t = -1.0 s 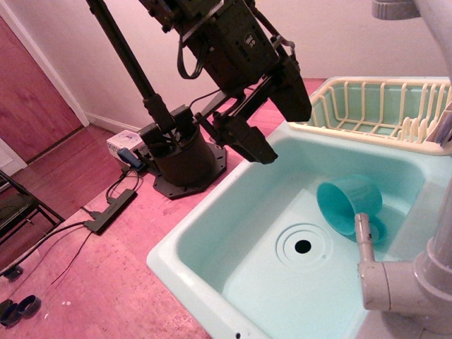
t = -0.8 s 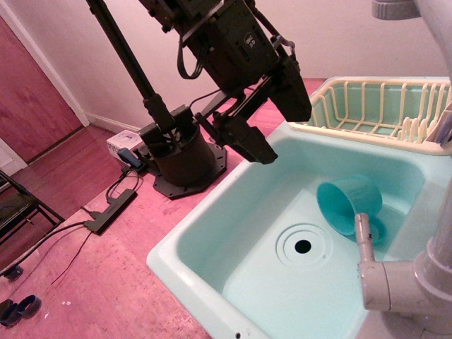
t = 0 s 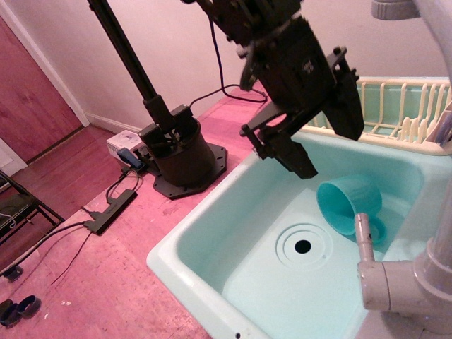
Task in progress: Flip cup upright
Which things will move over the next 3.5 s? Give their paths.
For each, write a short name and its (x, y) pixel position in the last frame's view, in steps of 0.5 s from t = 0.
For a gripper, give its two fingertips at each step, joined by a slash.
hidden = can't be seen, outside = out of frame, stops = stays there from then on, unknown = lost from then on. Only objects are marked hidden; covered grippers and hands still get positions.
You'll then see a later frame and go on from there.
teal plastic cup: (350, 206) (350, 206) (350, 206) (337, 222) (323, 239) (307, 258) (309, 251) (309, 251)
black robot gripper: (310, 177)/(354, 138) (312, 181)/(350, 147) (320, 206)/(357, 174) (327, 214)/(352, 194) (335, 222)/(347, 214) (325, 234)/(336, 225) (318, 234)/(349, 191) (317, 234)/(349, 191)

